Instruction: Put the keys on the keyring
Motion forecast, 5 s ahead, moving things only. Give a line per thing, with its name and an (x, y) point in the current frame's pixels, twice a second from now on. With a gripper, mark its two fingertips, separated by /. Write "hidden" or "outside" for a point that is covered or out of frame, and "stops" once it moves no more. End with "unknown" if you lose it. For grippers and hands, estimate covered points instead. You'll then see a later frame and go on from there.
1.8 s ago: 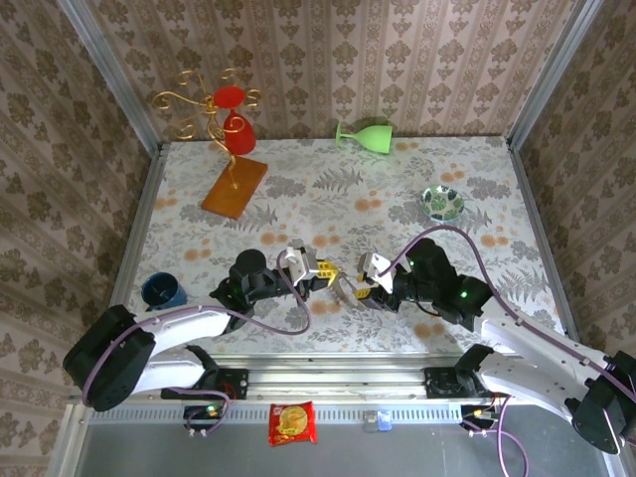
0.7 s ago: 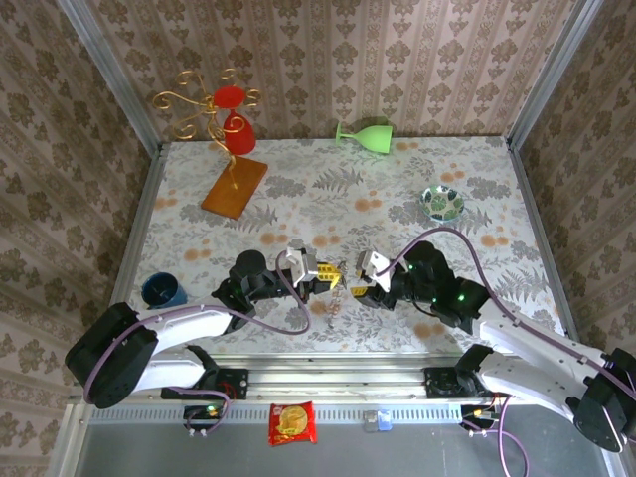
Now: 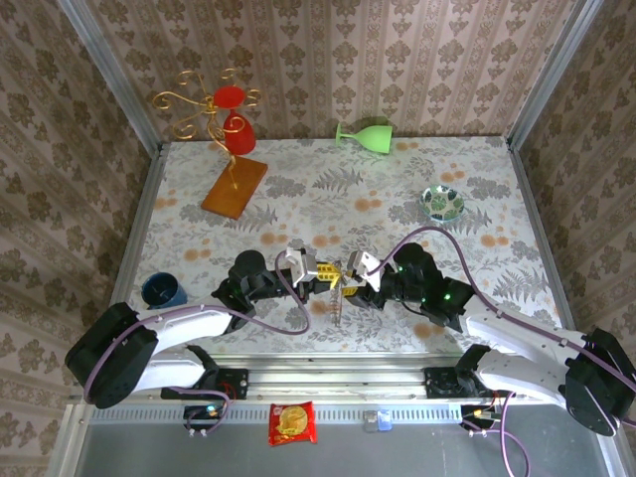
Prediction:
large flat metal keyring: (337, 296) (340, 297) (343, 297) (341, 297) (334, 289) (324, 276) (310, 242) (326, 242) (347, 260) (356, 267) (359, 268)
robot's left gripper: (341, 274)/(341, 274) (341, 274)/(341, 275) (340, 274)/(341, 275) (338, 276)/(338, 276) (330, 259)/(336, 277) (262, 224)/(283, 235) (234, 225)/(256, 229) (237, 227)/(258, 231) (240, 226)/(261, 229) (243, 225)/(264, 229) (252, 222)/(274, 227)
robot's right gripper: (342, 290)/(347, 275) (344, 284)/(345, 279) (345, 280)/(346, 279) (350, 273)/(351, 272) (354, 271)/(354, 270) (337, 255)/(337, 254) (297, 209)/(298, 208) (362, 243)/(362, 242) (384, 268)/(384, 267) (399, 296)/(402, 288) (393, 254)/(403, 251)

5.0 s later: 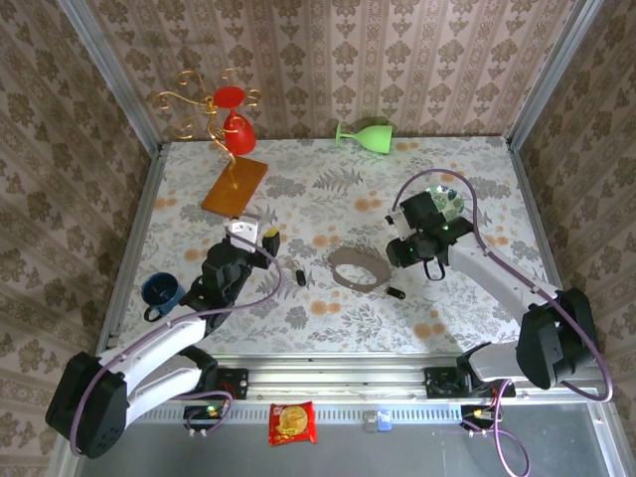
robot's left gripper: (251, 222)/(273, 227) (266, 222)/(286, 229) (272, 226)/(290, 233) stops
robot's right gripper: (393, 254)/(402, 251) (396, 277)/(406, 278) (395, 277)/(403, 279) (391, 278)/(396, 279) (390, 279)/(396, 281) (391, 277)/(391, 277) (393, 280)/(393, 280) (387, 276)/(392, 275) (387, 277)/(391, 277) (383, 270)/(388, 270) (386, 268)/(391, 268)

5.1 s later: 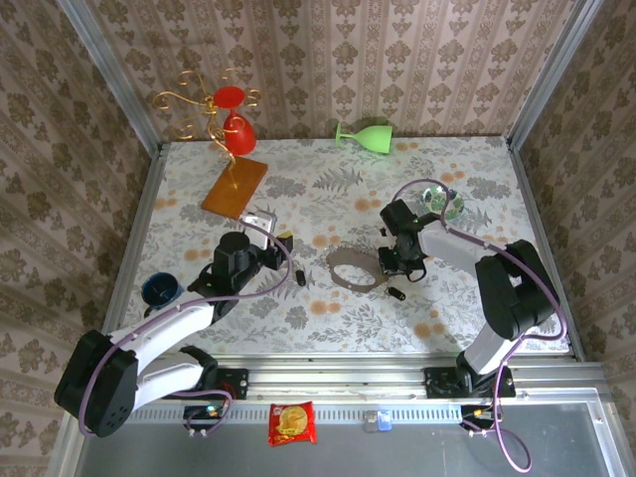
large flat metal keyring: (358, 267) (356, 267) (356, 269) (356, 269) (353, 256) (341, 256) (328, 259) (320, 276) (326, 282) stops
black-headed key: (396, 292) (396, 292) (396, 292) (396, 292) (367, 269) (351, 263) (341, 263) hidden (335, 282) (328, 281) (332, 286)
robot's left gripper: (270, 226)/(289, 233) (270, 226)/(289, 233) (270, 226)/(289, 233) (270, 226)/(289, 233) (269, 226)/(287, 233) (269, 213)/(286, 222) (291, 220)/(298, 231) (315, 256)/(316, 265) (314, 256)/(316, 265) (316, 263)/(316, 264) (317, 272)/(317, 273)
robot's right gripper: (387, 272)/(393, 271) (387, 276)/(393, 275) (387, 278)/(392, 278) (387, 277)/(388, 277) (378, 253)/(378, 253) (359, 230)/(359, 229) (335, 238)/(335, 237) (319, 256)/(319, 255) (317, 258)/(317, 257) (315, 262)/(315, 261) (329, 264)/(330, 250)

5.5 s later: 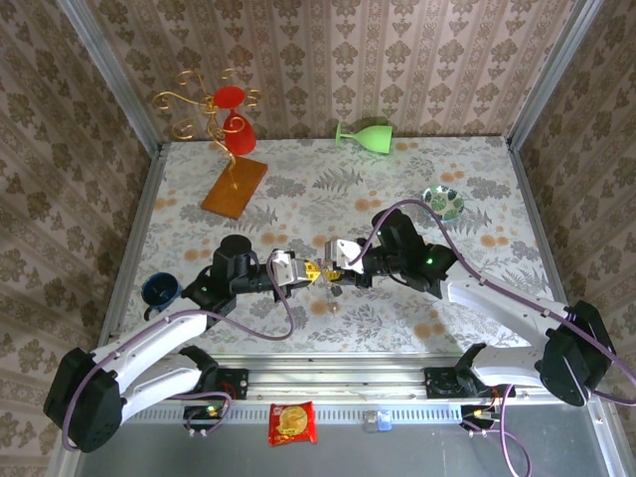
black-headed key: (336, 291) (333, 290) (330, 292) (327, 295) (325, 295) (324, 296) (326, 296) stops
robot's left gripper: (319, 272)/(319, 272) (319, 272)/(319, 273) (320, 270)/(321, 274) (320, 273)/(320, 273) (317, 275)/(317, 275) (318, 278)/(318, 278) (317, 274)/(318, 278) (309, 273)/(312, 286) (314, 276)/(316, 283) stops
robot's right gripper: (325, 274)/(325, 264) (324, 273)/(324, 272) (323, 274)/(323, 273) (330, 277)/(331, 266) (333, 279)/(333, 268) (322, 281)/(322, 272) (321, 278)/(321, 277) stops

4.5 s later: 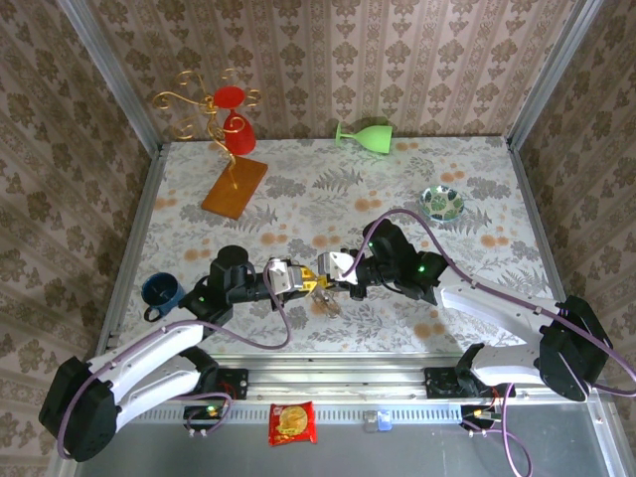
large flat metal keyring: (325, 298) (325, 297) (311, 289) (283, 270) (263, 263) (254, 263) (245, 264) (253, 268) (262, 263) (289, 277) (302, 286)
black-headed key: (325, 297) (329, 297) (316, 288) (287, 271) (262, 255) (255, 254) (252, 265) (257, 259) (261, 252) (289, 269) (305, 282)
black-headed key: hidden hidden (300, 275) (300, 275) (300, 275) (300, 275) (300, 275) (293, 273) hidden (321, 278) (318, 278)
robot's left gripper: (315, 277)/(316, 282) (316, 279)/(316, 279) (307, 270)/(307, 270) (262, 247)/(262, 248) (240, 244)/(240, 244) (240, 245)/(240, 245) (240, 245)/(241, 245) (241, 245)/(241, 245) (245, 246)/(246, 247) (276, 254)/(276, 254) (294, 266)/(294, 267)
robot's right gripper: (319, 282)/(319, 281) (319, 280)/(318, 279) (329, 271)/(331, 256) (320, 277)/(327, 267) (289, 266)/(298, 260) (300, 270)/(309, 268) (297, 269)/(304, 267) (298, 266)/(299, 266) (306, 262)/(307, 262) (325, 267)/(325, 267) (325, 269)/(325, 268)

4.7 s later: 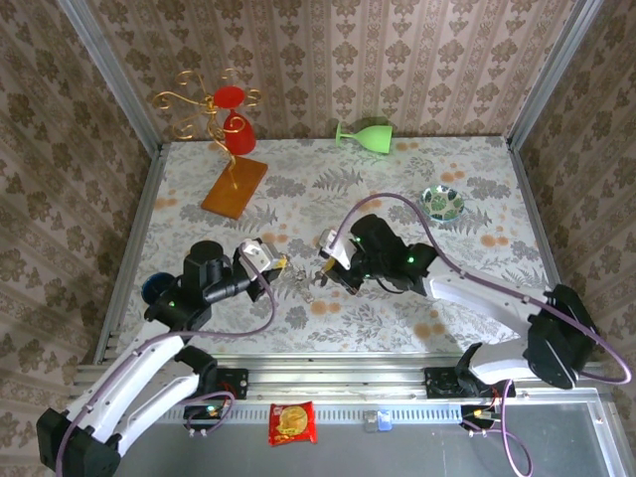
large flat metal keyring: (299, 282) (304, 289) (307, 293) (299, 285) (297, 281) stops
black-headed key: (300, 275) (308, 287) (313, 294) (309, 282) (306, 275) stops
black-headed key: (321, 278) (317, 278) (315, 278) (324, 279) (335, 281) (346, 285) stops
robot's left gripper: (284, 260)/(284, 260) (300, 271)/(300, 271) (306, 274)/(306, 274) (300, 265)/(300, 265) (289, 255)/(289, 255) stops
robot's right gripper: (326, 270)/(326, 269) (322, 273)/(322, 272) (313, 273)/(313, 272) (320, 274)/(320, 273) (338, 286)/(338, 285) (346, 286)/(346, 286) (352, 284)/(353, 283) (357, 289)/(357, 289) (359, 292)/(362, 291) stops

